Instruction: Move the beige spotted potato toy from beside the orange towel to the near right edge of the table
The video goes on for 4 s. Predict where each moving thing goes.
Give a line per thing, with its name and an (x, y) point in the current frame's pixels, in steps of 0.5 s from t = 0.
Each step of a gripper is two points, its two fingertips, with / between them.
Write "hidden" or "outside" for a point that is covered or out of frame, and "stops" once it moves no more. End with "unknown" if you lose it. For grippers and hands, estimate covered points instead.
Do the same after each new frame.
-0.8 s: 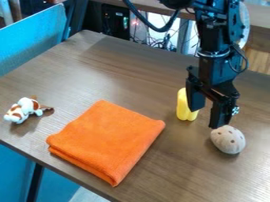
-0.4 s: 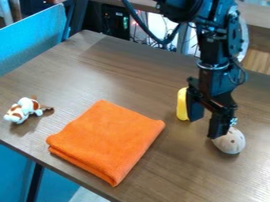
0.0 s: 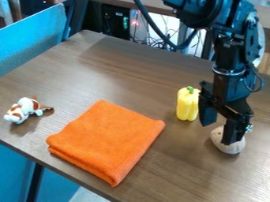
beige spotted potato toy: (228, 140) (228, 140) (227, 140) (227, 141) (226, 152) (226, 178) (226, 198) (225, 198) (224, 194)
black robot gripper: (208, 124)/(229, 143) (214, 126)/(235, 145) (214, 130)/(233, 147) (215, 133)/(232, 148) (215, 145)/(232, 160) (216, 171)/(232, 186) (216, 193)/(234, 200) (214, 178)/(236, 193) (208, 132)/(234, 154)

